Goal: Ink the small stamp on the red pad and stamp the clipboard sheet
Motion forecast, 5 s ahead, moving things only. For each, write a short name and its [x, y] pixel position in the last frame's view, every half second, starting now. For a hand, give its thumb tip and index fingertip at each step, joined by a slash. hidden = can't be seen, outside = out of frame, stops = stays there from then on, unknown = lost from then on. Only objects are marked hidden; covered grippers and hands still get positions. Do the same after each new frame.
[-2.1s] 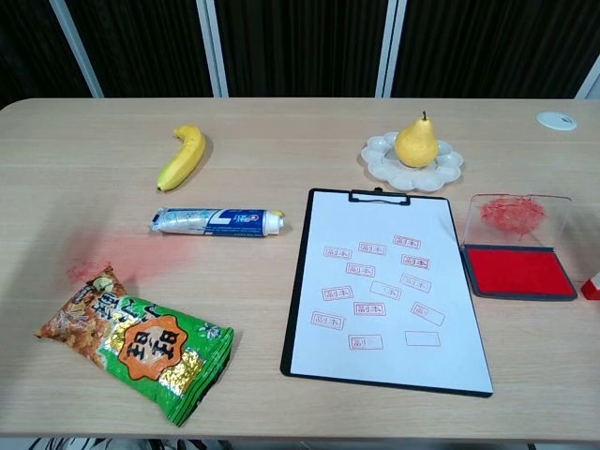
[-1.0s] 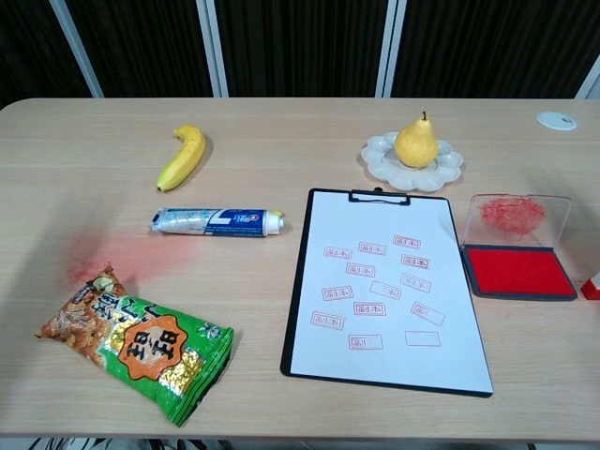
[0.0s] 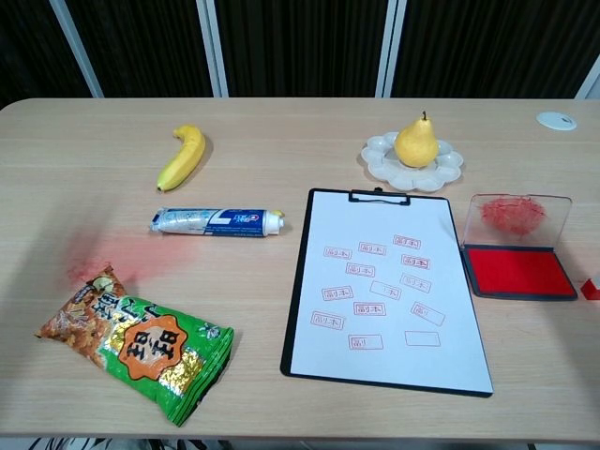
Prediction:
small white and red stamp: [596, 284] [596, 284] [596, 284] [596, 284] [596, 284] [596, 284] [596, 284] [597, 284] [595, 279] [585, 263] [546, 248]
five-fingered robot hand: outside [598, 230]/[594, 209] outside outside [598, 291]/[598, 262] [598, 289]/[598, 261] [598, 285]/[598, 257] [598, 282]/[598, 255] [598, 278]/[598, 254] [588, 266]/[584, 245] [549, 252]/[543, 231]

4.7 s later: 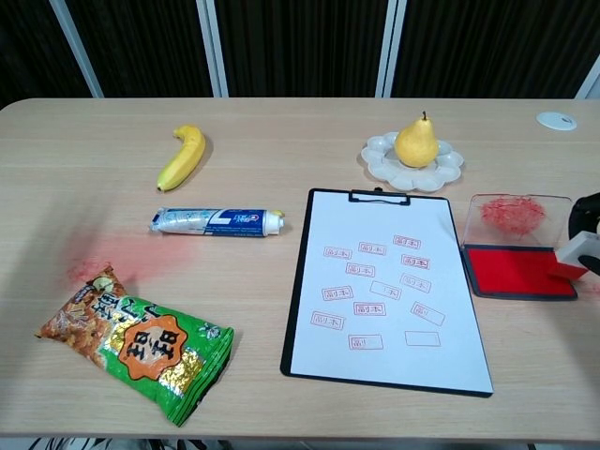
small white and red stamp: [578, 255] [524, 243] [512, 253] [506, 259] [500, 250] [500, 248] [502, 253] [489, 236] [441, 222] [376, 237] [352, 255]
five-fingered robot hand: [581, 260]/[575, 238] [528, 247]/[522, 226] [515, 258]/[509, 236] [507, 265]/[502, 243] [502, 255]/[498, 233] [502, 252]/[498, 231] [502, 257]/[499, 235] [491, 241]/[487, 218] [443, 227]/[439, 202] [377, 243]/[372, 216] [353, 261]/[347, 234]

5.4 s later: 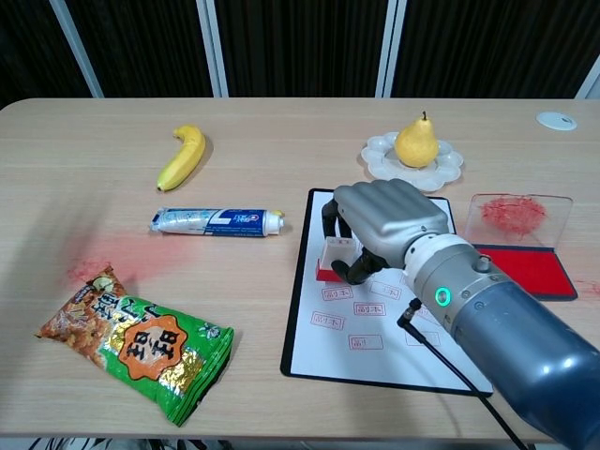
small white and red stamp: [336, 259] [326, 256] [327, 258] [330, 261] [330, 263] [331, 264] [331, 264] [331, 264] [330, 264] [331, 264] [330, 209]
five-fingered robot hand: [336, 265]/[330, 238] [326, 261]/[320, 235] [327, 263]/[321, 237] [330, 266]/[324, 240] [330, 268]/[324, 243] [330, 270]/[324, 244] [330, 270]/[324, 245] [330, 271]/[324, 245] [329, 269]/[324, 244] [331, 270]/[324, 244] [331, 214]/[324, 186]

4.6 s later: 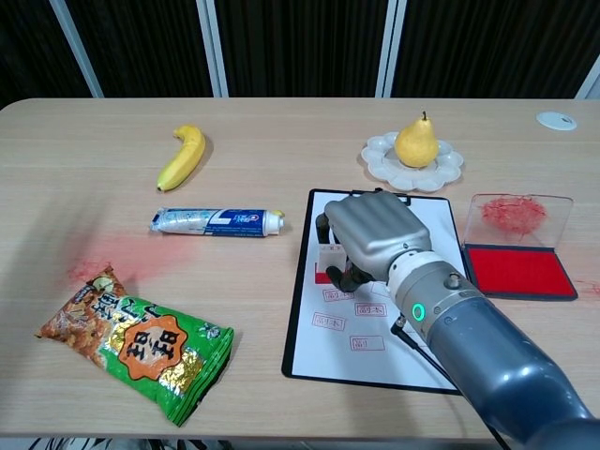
small white and red stamp: [331, 264] [330, 195] [427, 133] [522, 183] [598, 223] hidden hidden hidden [597, 282] [596, 286] [597, 290]
five-fingered robot hand: [331, 270]/[324, 245] [331, 201]/[323, 172] [428, 140]/[424, 106] outside outside outside outside outside outside outside outside

